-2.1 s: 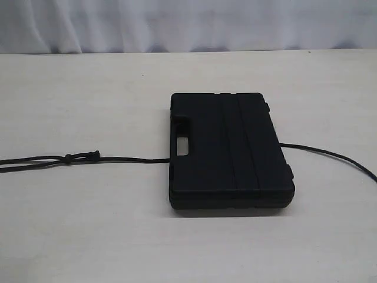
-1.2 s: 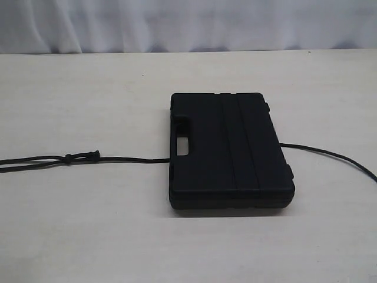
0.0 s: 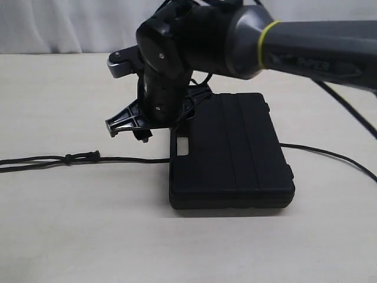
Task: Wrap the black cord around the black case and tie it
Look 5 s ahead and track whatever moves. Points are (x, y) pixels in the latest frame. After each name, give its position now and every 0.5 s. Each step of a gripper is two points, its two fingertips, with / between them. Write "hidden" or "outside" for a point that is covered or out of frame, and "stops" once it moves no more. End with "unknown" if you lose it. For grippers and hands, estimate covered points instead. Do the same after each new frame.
black plastic case: (229, 151) (229, 151) (229, 151) (229, 150) (229, 148) (229, 146) (226, 139) (233, 123) (253, 110) (274, 104) (285, 101)
black cord with loop: (141, 160) (141, 160) (141, 160) (141, 160) (141, 160) (141, 160) (141, 161) (152, 158) (167, 154) (172, 152) (173, 151)
robot's right gripper: (142, 137)/(171, 126) (152, 145)/(178, 134) (157, 152)/(180, 142) (161, 158)/(182, 148) (162, 158)/(182, 148) (169, 156)/(180, 151) (168, 124)/(179, 119) (189, 89)/(202, 85) (226, 73)/(239, 71) (266, 61)/(279, 60) (282, 64)/(295, 60)

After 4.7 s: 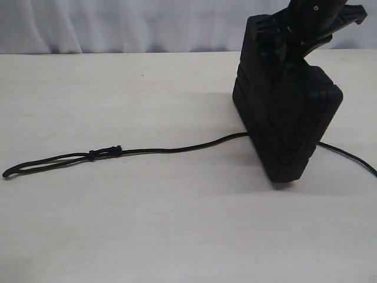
black cord with loop: (173, 151) (173, 151) (173, 151) (173, 151) (173, 151) (173, 151) (173, 151) (173, 151) (173, 149) (187, 166) (193, 167)
robot's left gripper: outside outside outside outside outside outside (48, 95)/(51, 96) (91, 155)/(107, 172) (94, 154)/(96, 160) (114, 154)/(112, 159) (165, 130)/(148, 153)

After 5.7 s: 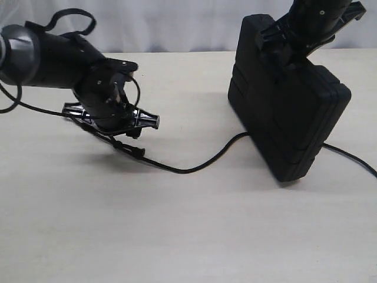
black plastic case: (287, 101) (287, 101) (287, 101) (287, 101) (287, 101) (287, 101) (287, 101) (287, 101) (286, 101) (283, 101) (278, 101)
black cord with loop: (201, 167) (201, 167) (201, 167) (210, 157) (218, 152) (226, 148) (231, 145) (231, 146) stops
robot's left gripper: (109, 132)/(137, 136) (105, 153)/(133, 148) (112, 152)/(134, 145) (133, 140)/(138, 142) (155, 119)/(158, 124) (198, 122)/(199, 128) (191, 119)/(192, 125) (199, 100)/(201, 105) (205, 111)/(207, 116) (206, 118)/(208, 123) (218, 110)/(220, 115)
robot's right gripper: (281, 66)/(294, 61) (280, 66)/(292, 62) (279, 66)/(292, 62) (279, 66)/(292, 62) (279, 66)/(292, 62) (279, 66)/(292, 62) (279, 66)/(292, 62) (279, 66)/(291, 62) (277, 66)/(290, 62) (272, 67)/(284, 63) (262, 68)/(274, 65)

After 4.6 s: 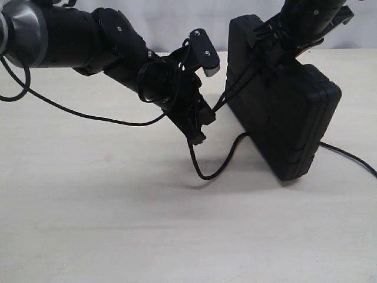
black plastic case: (282, 101) (277, 101) (270, 102) (263, 104) (260, 106) stops
black cord with loop: (233, 149) (234, 146) (236, 142) (237, 139) (237, 138) (238, 138) (238, 138) (238, 137) (237, 136) (238, 135) (242, 135)
robot's left gripper: (210, 116)/(212, 121) (219, 104)/(222, 109) (220, 85)/(224, 90) (218, 80)/(222, 84) (219, 82)/(223, 86) (209, 77)/(224, 89) (200, 78)/(217, 102) (188, 96)/(203, 119) (200, 97)/(200, 98) (218, 93)/(219, 93) (219, 87)/(222, 91)
robot's right gripper: (268, 67)/(281, 64) (261, 69)/(273, 66) (249, 73)/(261, 70) (236, 80)/(247, 79) (229, 87)/(240, 86) (228, 88)/(239, 87) (228, 90)/(239, 89) stops

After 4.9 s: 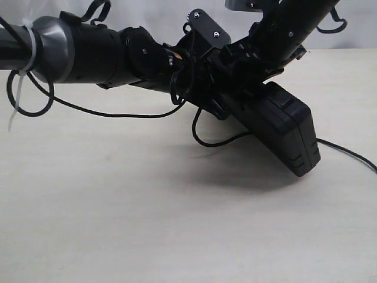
black plastic case: (262, 107) (262, 107) (263, 108) (267, 108) (259, 110) (266, 133) (263, 144) stops
black cord with loop: (242, 135) (242, 135) (245, 135) (251, 133) (250, 136) (253, 139) (250, 135) (250, 135) (252, 129) (257, 121) (259, 124)
robot's left gripper: (220, 88)/(221, 89) (208, 79)/(224, 100) (205, 98)/(220, 120) (207, 108)/(211, 114) (161, 89)/(167, 94) (161, 90)/(167, 94) (161, 89)/(167, 93) (162, 85)/(167, 90) (158, 95)/(163, 99) (168, 99)/(173, 104) (197, 111)/(202, 117)
robot's right gripper: (229, 91)/(240, 90) (229, 92)/(239, 90) (231, 94)/(241, 93) (234, 97)/(244, 95) (227, 109)/(236, 107) (227, 130)/(236, 129) (245, 95)/(272, 92) (228, 99)/(252, 99) (225, 97)/(227, 98) (254, 76)/(257, 76) (263, 103)/(274, 101)

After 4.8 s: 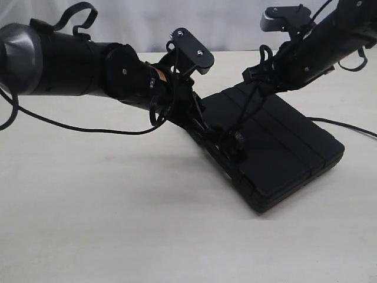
black plastic case: (263, 144) (263, 144) (263, 144) (253, 144) (235, 144) (218, 144) (215, 144) (215, 144) (215, 144) (217, 144) (220, 143)
black cord with loop: (259, 123) (260, 125) (260, 128) (255, 129) (246, 131) (237, 132) (235, 132) (235, 132) (236, 132) (240, 126) (245, 120)
robot's left gripper: (197, 107)/(202, 113) (195, 120)/(200, 127) (179, 125)/(184, 131) (164, 135)/(169, 141) (161, 136)/(166, 142) (164, 94)/(166, 96) (180, 101)/(184, 116) (193, 107)/(199, 130) (193, 110)/(197, 132) (203, 108)/(204, 113) (214, 100)/(215, 106)
robot's right gripper: (259, 93)/(262, 93) (273, 111)/(300, 106) (331, 105)/(346, 102) (340, 134)/(342, 133) (285, 152)/(287, 152) (305, 91)/(319, 89) (303, 135)/(321, 136) (299, 135)/(317, 135) (301, 132)/(319, 132) (321, 132)/(340, 132) (357, 145)/(375, 142)

